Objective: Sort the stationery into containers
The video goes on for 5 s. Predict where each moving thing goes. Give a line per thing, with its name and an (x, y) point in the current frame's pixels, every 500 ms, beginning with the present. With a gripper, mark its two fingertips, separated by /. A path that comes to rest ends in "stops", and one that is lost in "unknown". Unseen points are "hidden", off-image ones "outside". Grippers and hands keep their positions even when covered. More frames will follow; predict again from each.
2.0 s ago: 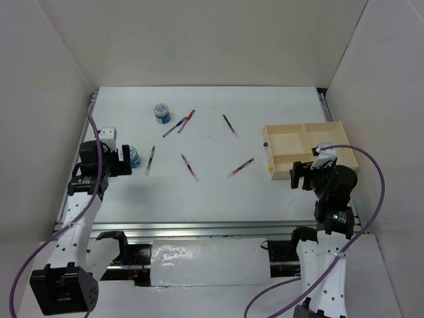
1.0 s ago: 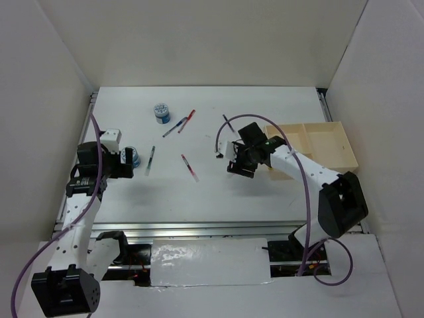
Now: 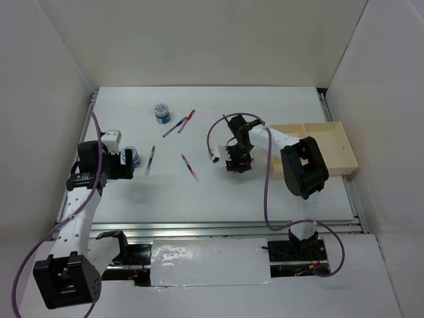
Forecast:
red pen with clear cap: (240, 168) (240, 164) (221, 154) (256, 146) (325, 141) (321, 149) (317, 156) stops
robot's left gripper: (110, 167)/(133, 168) (110, 167)/(133, 168) (110, 167)/(132, 168) (106, 165)/(130, 166) (106, 164)/(130, 165) (108, 164)/(130, 164) (146, 154)/(162, 164) (182, 143)/(180, 157) (187, 157)/(182, 167) (189, 164)/(183, 172) (186, 172)/(186, 172)
robot's right gripper: (240, 173)/(237, 161) (238, 168)/(236, 165) (226, 172)/(226, 171) (251, 124)/(252, 123) (324, 136)/(326, 136) (317, 145)/(325, 144) (308, 139)/(318, 137) (289, 142)/(300, 140) (282, 148)/(297, 146) (278, 151)/(292, 149) (272, 152)/(285, 149)

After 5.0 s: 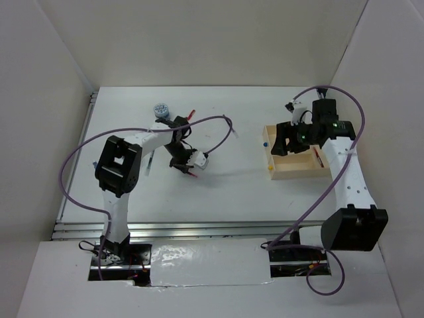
pink-red pen with clear cap: (187, 172) (200, 142) (205, 126) (206, 125) (208, 126) (272, 128) (309, 137) (323, 148) hidden (329, 156) (329, 156)
robot's left gripper: (186, 172)/(186, 172) (197, 142)/(197, 142) (205, 129)/(205, 129) (206, 129)/(207, 129) (206, 130)/(207, 131) (178, 117)/(195, 121) (166, 138)/(183, 142) (165, 137)/(183, 141) (163, 134)/(180, 138) (157, 139)/(175, 143) (156, 141)/(173, 144)
robot's right gripper: (271, 152)/(285, 149) (259, 136)/(271, 129) (222, 129)/(229, 121) (207, 122)/(211, 119) (203, 117)/(203, 117) (270, 110)/(271, 110) (324, 139)/(325, 139) (319, 140)/(326, 139) (264, 105)/(270, 102) (232, 129)/(237, 126) (227, 124)/(234, 120)

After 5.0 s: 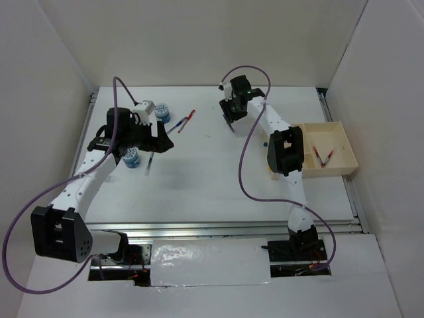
dark purple pen: (231, 126) (231, 126) (226, 128) (220, 145) (209, 159) (205, 166) (206, 166) (194, 144) (187, 118) (184, 109) (185, 109)
robot's left gripper: (156, 141)/(173, 144) (155, 142)/(172, 144) (154, 143)/(170, 144) (156, 137)/(169, 143) (178, 154)/(185, 168) (182, 163)/(190, 176) (189, 176)/(190, 177) (184, 163)/(185, 165) (183, 139)/(184, 139) (185, 132)/(186, 132) (186, 132)/(187, 132)
robot's right gripper: (227, 124)/(234, 120) (228, 134)/(234, 129) (232, 135)/(233, 135) (230, 146)/(231, 145) (223, 159)/(223, 158) (215, 162)/(215, 161) (213, 163)/(213, 162) (224, 159)/(222, 140) (234, 110)/(247, 97) (194, 116)/(201, 115) (184, 108)/(192, 111)

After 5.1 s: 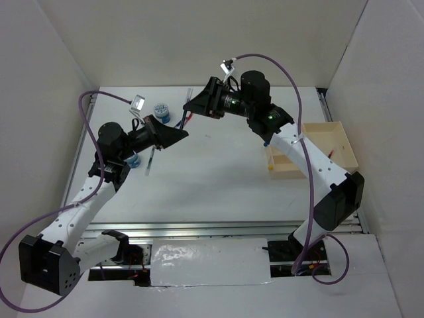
dark purple pen: (185, 109) (192, 107) (241, 104) (326, 133) (327, 146) (322, 154) stops
green pen with clear cap: (150, 161) (150, 161) (150, 161) (150, 161) (150, 161) (150, 161) (150, 161) (150, 161) (147, 160) (179, 163) (188, 159)
robot's left gripper: (187, 132)/(188, 132) (188, 132)/(188, 132) (177, 128)/(190, 130) (166, 128)/(184, 133) (160, 133)/(179, 139) (147, 146)/(158, 148) (151, 150)/(160, 152) (149, 148)/(156, 150) (152, 151)/(154, 151) (185, 156)/(187, 156) (198, 157)/(198, 160)
robot's right gripper: (183, 106)/(190, 109) (187, 104)/(187, 104) (241, 90)/(241, 90) (329, 126)/(329, 126) (328, 137)/(328, 137) (321, 140)/(329, 138) (309, 123)/(317, 121) (300, 121)/(308, 118) (297, 119)/(304, 116) (294, 118)/(301, 115) (260, 136)/(265, 131)

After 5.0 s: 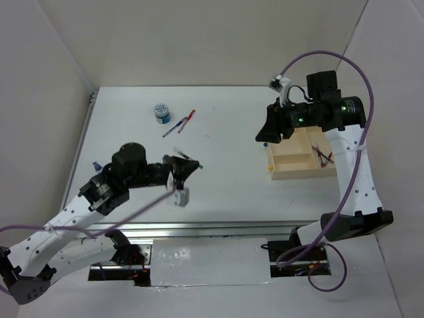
green pen with clear cap: (188, 158) (197, 167) (199, 163) (199, 160) (199, 160) (238, 149) (307, 131) (330, 138) hidden hidden (341, 154)
robot's left gripper: (199, 163)/(198, 165) (206, 187)/(206, 187) (208, 181)/(208, 181) (210, 177)/(209, 177) (210, 176)/(210, 176) (205, 172)/(204, 176) (173, 110)/(187, 136) (147, 123)/(167, 134) (150, 128)/(169, 135) (166, 120)/(171, 123) (165, 128)/(173, 131)
robot's right gripper: (256, 138)/(262, 132) (223, 158)/(227, 151) (203, 160)/(206, 155) (197, 157)/(200, 152) (195, 158)/(196, 157) (199, 154)/(199, 154) (301, 121)/(301, 121) (331, 136)/(331, 136) (325, 140)/(332, 139) (319, 133)/(329, 132) (307, 124)/(317, 123)

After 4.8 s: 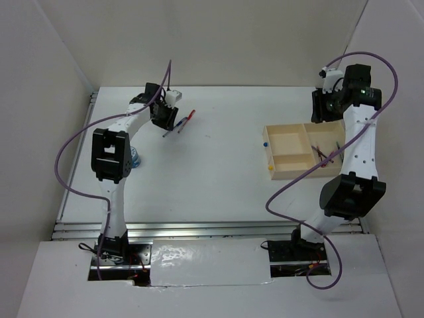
blue pen: (175, 127) (175, 128) (173, 128) (178, 110) (188, 101) (194, 96) (209, 101) (257, 112) (305, 122) (327, 136) hidden
robot's left gripper: (166, 126)/(173, 129) (163, 131)/(170, 134) (165, 143)/(166, 144) (175, 116)/(177, 117) (192, 114)/(193, 114) (194, 116)/(194, 117) (195, 118)/(195, 118) (189, 116)/(196, 121) (174, 118)/(192, 121) (170, 123)/(189, 128) (172, 126)/(191, 129)
robot's right gripper: (312, 120)/(323, 119) (303, 129)/(313, 127) (293, 120)/(302, 117) (272, 102)/(285, 96) (216, 104)/(223, 93) (195, 104)/(202, 98) (191, 99)/(194, 97) (214, 90)/(214, 90) (321, 109)/(321, 109) (325, 137)/(325, 137) (322, 143)/(329, 141)

